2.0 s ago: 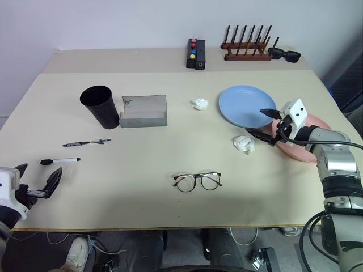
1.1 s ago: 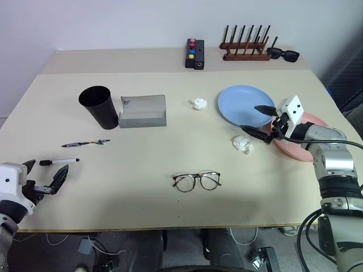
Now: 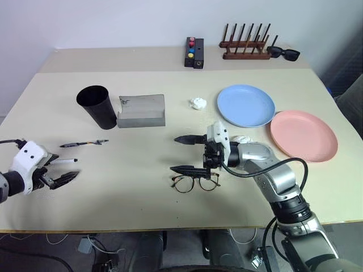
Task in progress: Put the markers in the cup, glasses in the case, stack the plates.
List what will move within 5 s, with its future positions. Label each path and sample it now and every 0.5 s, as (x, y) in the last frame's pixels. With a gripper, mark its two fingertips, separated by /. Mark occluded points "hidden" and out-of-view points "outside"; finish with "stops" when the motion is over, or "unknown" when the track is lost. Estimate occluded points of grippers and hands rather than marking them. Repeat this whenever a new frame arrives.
white marker with black cap: (58, 162) (55, 164) hidden (53, 166) (55, 166) (64, 141) (68, 76) (58, 48) hidden (95, 104) hidden
gray ballpoint pen: (84, 143) (82, 144) (80, 144) (80, 144) (82, 143) (81, 144) (78, 145) (77, 146) (77, 146) (77, 146) (73, 147)
gray glasses case: (142, 112) (139, 112) (138, 112) (137, 112) (140, 112) (138, 112) (135, 112) (134, 113) (134, 113) (134, 113) (131, 113)
tortoiseshell eyeglasses: (196, 182) (193, 181) (192, 181) (191, 181) (192, 181) (191, 181) (190, 180) (189, 180) stops
blue plate: (246, 106) (243, 105) (241, 105) (241, 105) (243, 105) (241, 105) (238, 104) (237, 104) stops
small crumpled white tissue: (199, 104) (195, 103) (194, 103) (193, 103) (196, 103) (194, 103) (191, 103) (190, 103) stops
large crumpled white tissue: (243, 144) (239, 143) (238, 142) (238, 142) (239, 143) (238, 142) (235, 141) (234, 141) hidden hidden hidden
left gripper: (59, 156)/(79, 172) (74, 159)/(83, 171) (75, 161)/(78, 167) (65, 151)/(75, 171) (63, 159)/(67, 175) (73, 131)/(74, 135) (68, 61)/(71, 64) (55, 37)/(64, 39) (60, 57)/(77, 59) (62, 66)/(85, 69) (38, 86)/(69, 98)
right gripper: (174, 139)/(170, 168) (170, 139)/(163, 165) (169, 138)/(162, 165) (166, 137)/(160, 164) (167, 137)/(160, 163) (165, 132)/(158, 160) (159, 122)/(151, 151) (155, 114)/(145, 142) (156, 109)/(143, 135) stops

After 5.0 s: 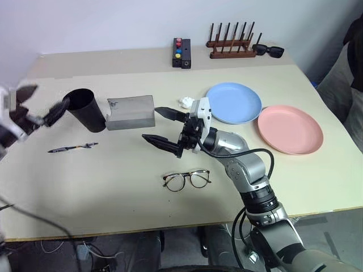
gray ballpoint pen: (73, 147) (77, 146) (77, 147) (81, 148) (94, 128) (79, 107) (65, 85) (64, 80) (77, 91) (89, 101) (92, 103)
left gripper: (38, 86)/(69, 98) (64, 134)/(79, 155) (74, 141)/(83, 157) (85, 145)/(87, 148) (99, 124)/(100, 127) (81, 102)/(84, 104) (64, 81)/(68, 81) (68, 78)/(74, 80) (95, 91)/(104, 101) (122, 104)/(134, 122) (128, 118)/(138, 132)
right gripper: (154, 109)/(142, 135) (151, 112)/(140, 138) (155, 112)/(143, 138) (156, 113)/(144, 138) (157, 113)/(144, 138) (156, 107)/(143, 132) (155, 101)/(141, 127) (156, 99)/(141, 125) (158, 100)/(143, 125) (161, 100)/(146, 125) (165, 117)/(153, 144)

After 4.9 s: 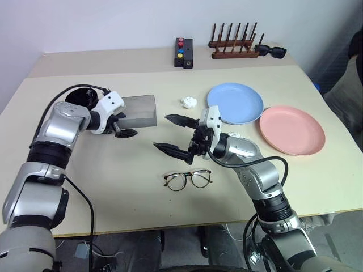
gray ballpoint pen: (91, 103) (92, 103) (91, 103) (93, 102) (94, 102) (94, 102) (96, 101) stops
gray glasses case: (133, 113) (134, 118) (155, 139) (156, 143) (156, 144) (156, 144) (157, 144) stops
tortoiseshell eyeglasses: (189, 180) (189, 180) (189, 180) (189, 180) (189, 180) (189, 177) (189, 170) (188, 162) (178, 150) (165, 146) (158, 147)
left gripper: (126, 116)/(138, 133) (137, 126)/(141, 132) (155, 147)/(158, 154) (159, 142)/(161, 151) (182, 157)/(181, 169) (195, 168)/(192, 179) (192, 163)/(191, 171) (188, 158)/(189, 163) (179, 148)/(179, 152) (167, 148)/(166, 151) (160, 149)/(159, 153)
right gripper: (164, 117)/(153, 143) (166, 120)/(155, 147) (172, 120)/(161, 147) (192, 128)/(181, 154) (216, 141)/(205, 167) (229, 150)/(217, 176) (235, 147)/(222, 172) (242, 144)/(227, 167) (240, 145)/(226, 168) (227, 147)/(214, 172) (219, 148)/(207, 173)

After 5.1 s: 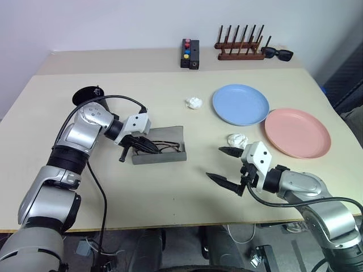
gray glasses case: (159, 146) (159, 146) (159, 146) (159, 149) (159, 154) (160, 159) stops
blue plate: (240, 105) (240, 105) (240, 105) (240, 105) (240, 105) (240, 105) (240, 105) (260, 98) (296, 106) (304, 133) (300, 131)
left gripper: (159, 150)/(159, 153) (161, 139)/(159, 146) (155, 113)/(156, 115) (156, 127)/(157, 129) (153, 124)/(154, 126) (150, 121)/(151, 124) (161, 132)/(162, 134) (172, 136)/(173, 138) (183, 135)/(184, 137) (180, 131)/(181, 134) (155, 123)/(157, 125)
right gripper: (218, 148)/(206, 173) (218, 148)/(205, 172) (216, 146)/(203, 171) (215, 143)/(202, 168) (218, 129)/(204, 151) (221, 116)/(205, 134) (223, 114)/(214, 124) (239, 109)/(236, 113) (274, 110)/(264, 118) (265, 115)/(248, 131) (203, 94)/(187, 111)

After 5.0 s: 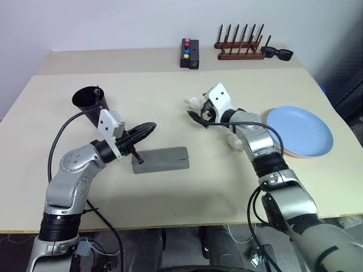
gray ballpoint pen: (98, 101) (92, 103) (91, 103) (88, 104) (87, 104) (87, 104) (89, 104) stops
blue plate: (300, 131) (294, 129) (294, 129) (291, 127) (290, 127) (290, 127) (292, 128) stops
small crumpled white tissue: (194, 103) (189, 103) (188, 103) (186, 103) (185, 103) (184, 103) (186, 103) stops
large crumpled white tissue: (238, 142) (233, 141) (233, 141) (231, 140) (230, 140) (230, 140) (231, 140) (233, 140) (238, 135) (260, 117) (281, 120)
left gripper: (155, 123)/(157, 125) (142, 123)/(143, 125) (140, 125)/(142, 126) (141, 123)/(143, 125) (140, 124)/(141, 126) (136, 126)/(138, 128) (137, 129)/(138, 130) (141, 133)/(143, 134) (155, 135)/(156, 136) (158, 134)/(160, 135) (159, 133)/(161, 135)
right gripper: (203, 94)/(187, 111) (196, 99)/(182, 113) (192, 103)/(188, 107) (191, 105)/(187, 110) (190, 106)/(185, 111) (187, 106)/(184, 109) (207, 111)/(199, 120) (235, 121)/(222, 137) (243, 130)/(233, 138) (263, 114)/(257, 117) (289, 110)/(271, 115)

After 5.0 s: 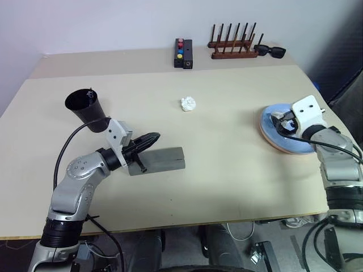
left gripper: (159, 133)/(161, 135) (149, 130)/(150, 133) (146, 133)/(147, 135) (145, 133)/(147, 135) (145, 133)/(147, 135) (145, 133)/(147, 135) (143, 132)/(145, 134) (142, 132)/(144, 134) (143, 133)/(144, 135) stops
right gripper: (289, 110)/(271, 115) (200, 100)/(185, 116) (195, 100)/(178, 114) (189, 105)/(183, 111) (190, 105)/(187, 108) (192, 103)/(182, 113) (189, 105)/(184, 110) (188, 107)/(185, 109) (199, 104)/(196, 107) (216, 102)/(207, 111) (200, 103)/(185, 118)

